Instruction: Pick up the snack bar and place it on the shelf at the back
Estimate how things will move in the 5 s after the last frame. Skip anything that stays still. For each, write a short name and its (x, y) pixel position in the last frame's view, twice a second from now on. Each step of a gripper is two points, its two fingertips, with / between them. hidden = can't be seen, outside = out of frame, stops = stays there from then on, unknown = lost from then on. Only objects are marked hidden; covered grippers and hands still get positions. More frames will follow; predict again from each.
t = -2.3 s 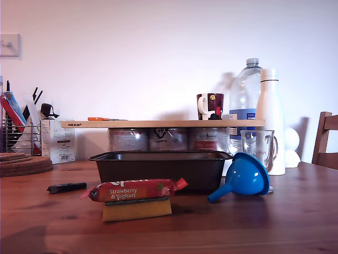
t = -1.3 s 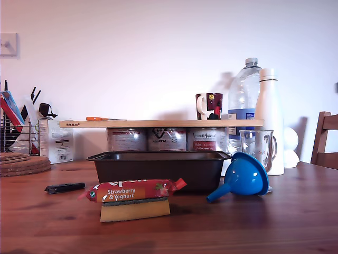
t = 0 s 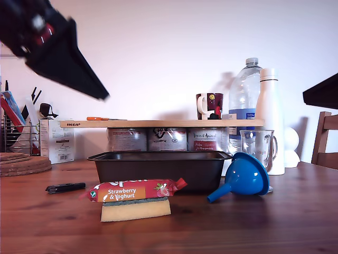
red wrapped snack bar: (134, 190) (134, 190) (134, 190) (134, 190) (134, 190) (133, 189) (131, 186) (130, 178) (132, 156) (140, 151) (147, 175)
yellow and green sponge: (136, 209) (136, 209) (136, 209) (136, 209) (136, 209) (134, 208) (130, 208) (125, 203) (126, 185) (135, 179) (143, 200)
left gripper: (104, 99)/(108, 96) (116, 139)/(121, 135) (124, 174)/(129, 168) (128, 194)/(131, 186) (129, 203)/(132, 195) (127, 200)/(130, 195) (124, 197)/(128, 193) (123, 189)/(126, 185) (126, 167)/(130, 164) (135, 161)/(138, 158) (142, 186)/(145, 183)

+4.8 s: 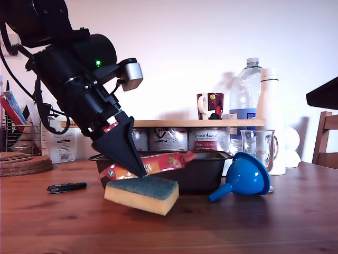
red wrapped snack bar: (146, 166) (149, 187) (150, 188) (146, 180) (146, 173) (149, 178) (151, 188) (152, 187) (153, 186) (154, 185) (156, 175)
yellow and green sponge: (143, 195) (143, 206) (144, 206) (139, 205) (139, 200) (141, 202) (145, 207) (146, 206) stops
left gripper: (142, 177)/(145, 174) (143, 198)/(146, 194) (144, 198)/(147, 194) (141, 191)/(144, 187) (140, 184)/(144, 181) (143, 189)/(146, 186) (146, 199)/(149, 194) (148, 199)/(151, 194) (148, 195)/(151, 190) (148, 191)/(152, 187) (149, 179)/(153, 176)

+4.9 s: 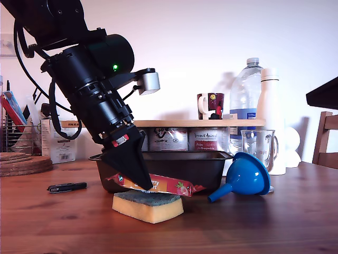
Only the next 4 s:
red wrapped snack bar: (155, 184) (157, 137) (159, 99) (159, 66) (163, 72) (158, 91) (154, 103) (158, 115) (158, 115)
left gripper: (148, 189)/(152, 186) (155, 139)/(158, 137) (157, 102)/(161, 99) (157, 73)/(161, 69) (162, 78)/(166, 75) (157, 95)/(161, 92) (154, 105)/(157, 103) (149, 102)/(163, 100) (150, 72)/(155, 73)
right gripper: (308, 104)/(306, 95) (308, 104)/(306, 95) (310, 72)/(309, 65) (320, 53)/(320, 45) (320, 54)/(320, 46) (319, 59)/(320, 51) (319, 62)/(320, 54) stops

